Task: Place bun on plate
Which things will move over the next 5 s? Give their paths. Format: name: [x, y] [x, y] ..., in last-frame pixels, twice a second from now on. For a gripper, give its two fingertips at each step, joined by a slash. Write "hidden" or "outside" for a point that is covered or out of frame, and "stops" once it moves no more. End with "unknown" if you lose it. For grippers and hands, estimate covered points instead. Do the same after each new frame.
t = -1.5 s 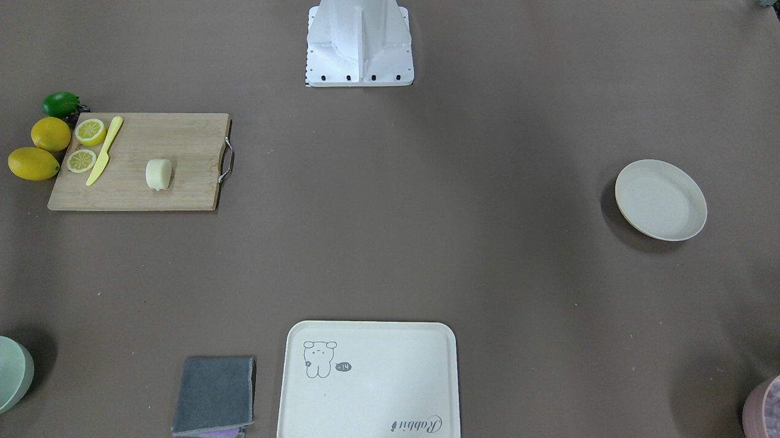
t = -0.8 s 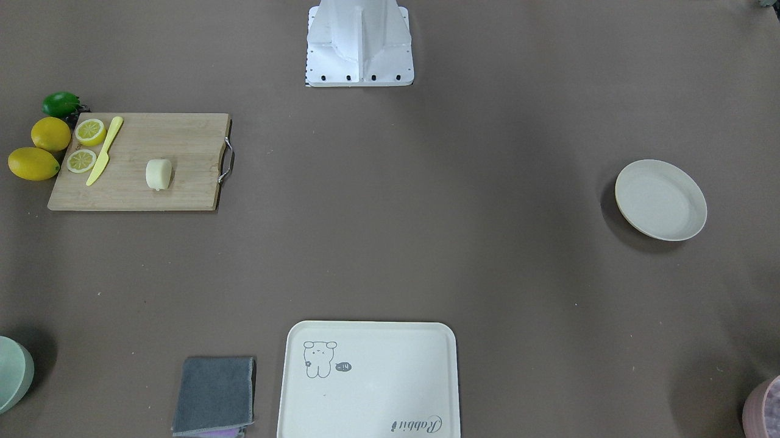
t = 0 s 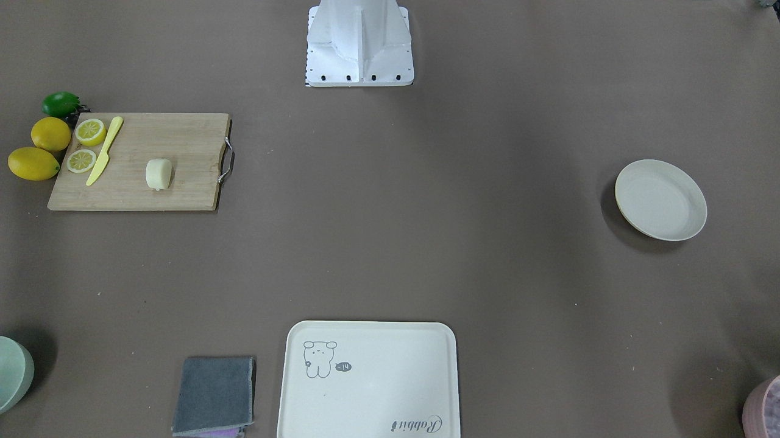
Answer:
round cream plate: [661, 200] [661, 200] [661, 200] [661, 200] [661, 200] [661, 200] [661, 200] [661, 200] [661, 200] [653, 211] [625, 227]
robot's left gripper: outside outside outside outside outside outside/[748, 222] [743, 230]/[703, 218] [723, 232]/[687, 219] [716, 232]/[688, 223] [695, 229]/[692, 228] [696, 241]/[694, 240]

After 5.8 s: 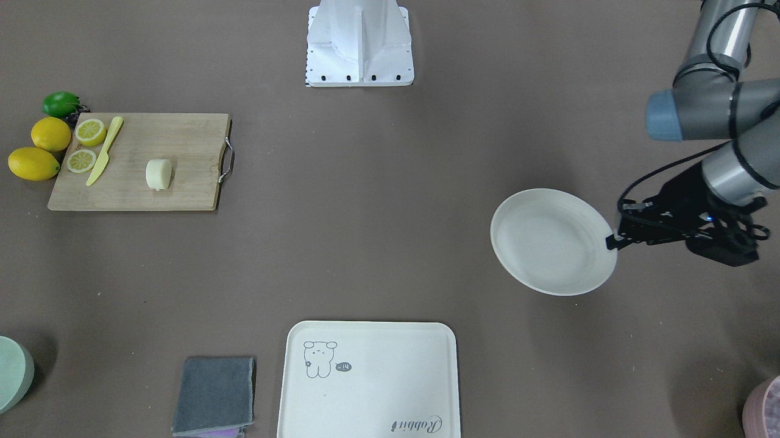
round cream plate: [553, 242] [484, 217] [414, 193] [357, 173] [356, 176] stops
robot's left gripper: [612, 245]/[610, 244] [492, 217]/[490, 217] [426, 191]/[424, 191] [406, 176]/[396, 172] [423, 183]/[386, 170] [497, 226]/[451, 212] [623, 273]/[571, 259] [681, 293]/[625, 279] [688, 296]/[631, 281] [692, 300]/[633, 285] [692, 302]/[632, 287]
robot's right gripper: outside outside outside outside outside [54, 226]/outside [137, 211]/[85, 229] [146, 192]/[99, 205] [162, 183]/[118, 191] [173, 179]/[130, 185] [173, 174]/[133, 179]

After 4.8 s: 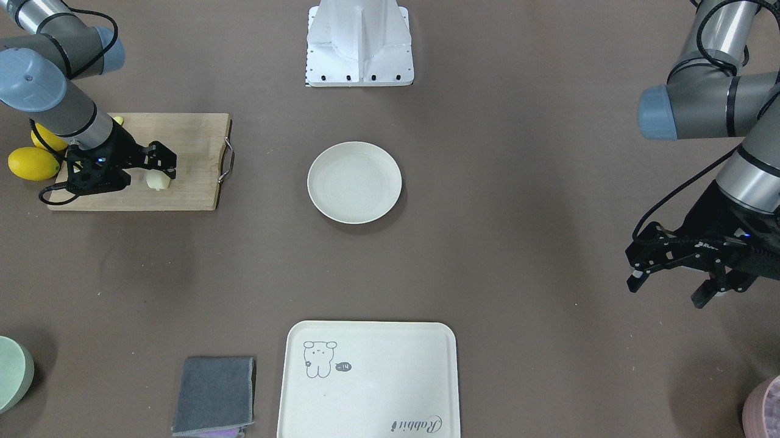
pale steamed bun: [158, 174] [159, 181] [160, 187] [200, 193] [282, 196] [321, 187] [360, 177] [368, 179] [370, 183] stops
robot's left gripper: [692, 302]/[632, 287] [694, 303]/[633, 288] [699, 304]/[637, 289] [724, 295]/[662, 281] [729, 293]/[669, 282] [731, 294]/[670, 283] [736, 297]/[676, 287] [757, 300]/[695, 291] [779, 300]/[716, 294] outside/[772, 304] outside
robot's right gripper: [174, 176]/[132, 182] [175, 173]/[138, 178] [169, 182]/[161, 183] [197, 206]/[190, 208] [287, 200]/[282, 203] [353, 193]/[348, 195] [368, 181]/[364, 184] [376, 166]/[344, 185] [372, 170]/[333, 191] [322, 208]/[276, 230] [185, 252]/[125, 278]

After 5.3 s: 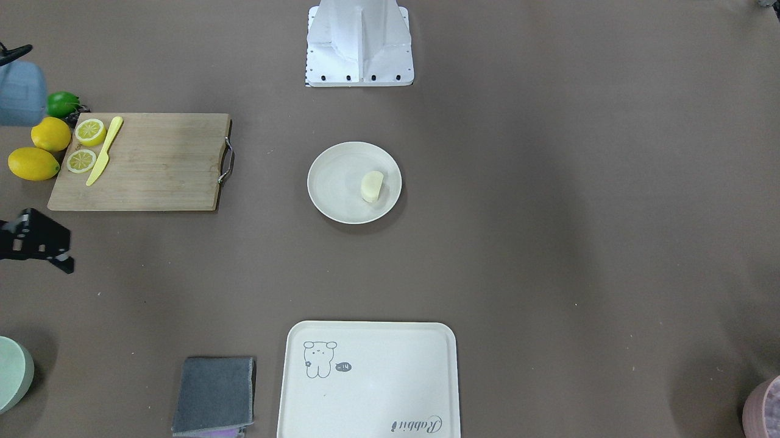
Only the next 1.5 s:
robot's right gripper: [71, 269]/[1, 292] outside outside outside

